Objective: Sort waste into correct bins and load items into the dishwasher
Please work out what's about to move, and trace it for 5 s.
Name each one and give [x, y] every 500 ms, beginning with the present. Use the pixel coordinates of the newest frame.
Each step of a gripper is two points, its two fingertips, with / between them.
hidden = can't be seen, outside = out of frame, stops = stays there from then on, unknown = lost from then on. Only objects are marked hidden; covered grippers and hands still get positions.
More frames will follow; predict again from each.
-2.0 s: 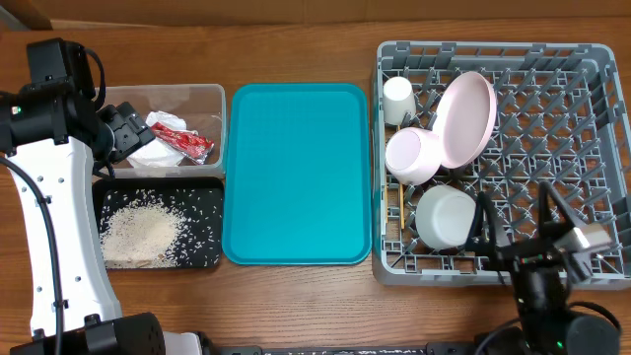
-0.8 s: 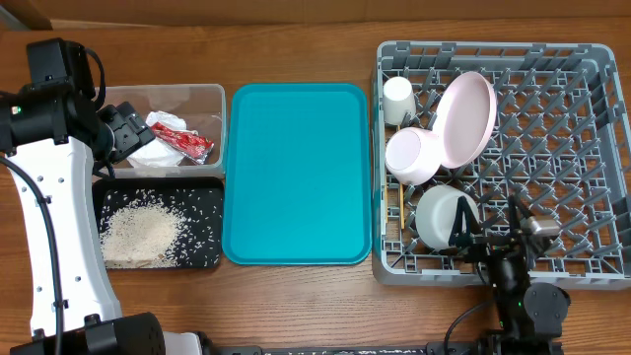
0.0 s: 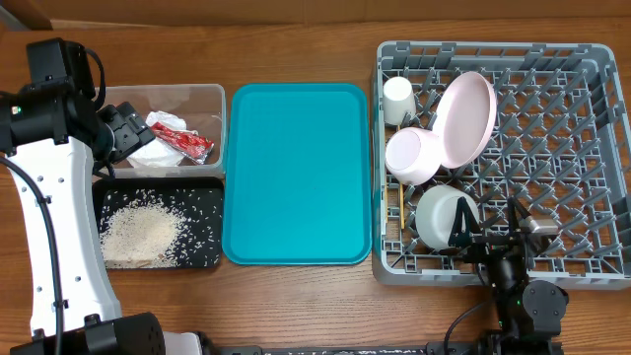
robot's left gripper: [86, 176]/[137, 141] [86, 176]/[137, 141] [86, 176]/[137, 141] [86, 176]/[137, 141] [86, 176]/[137, 141] [73, 179]/[128, 139] [84, 195]/[150, 160] [86, 204]/[146, 172] [126, 197]/[153, 168] [155, 218]/[165, 193] [141, 212]/[184, 194]
robot's right gripper: [465, 200]/[515, 198] [453, 205]/[509, 195] stops

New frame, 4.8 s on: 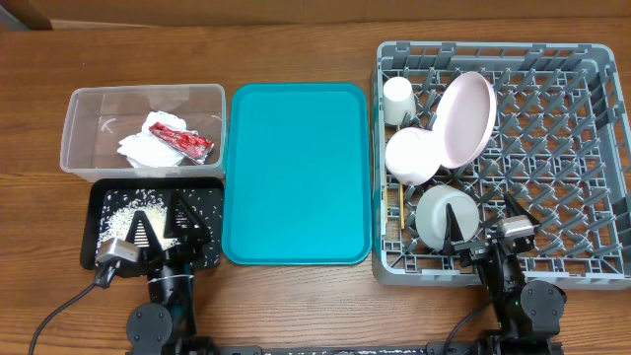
robot's left gripper: [141, 212]/[174, 192] [150, 220]/[194, 201] [148, 221]/[193, 201] [153, 211]/[207, 202] [159, 211]/[215, 208] [151, 216]/[204, 205] stops

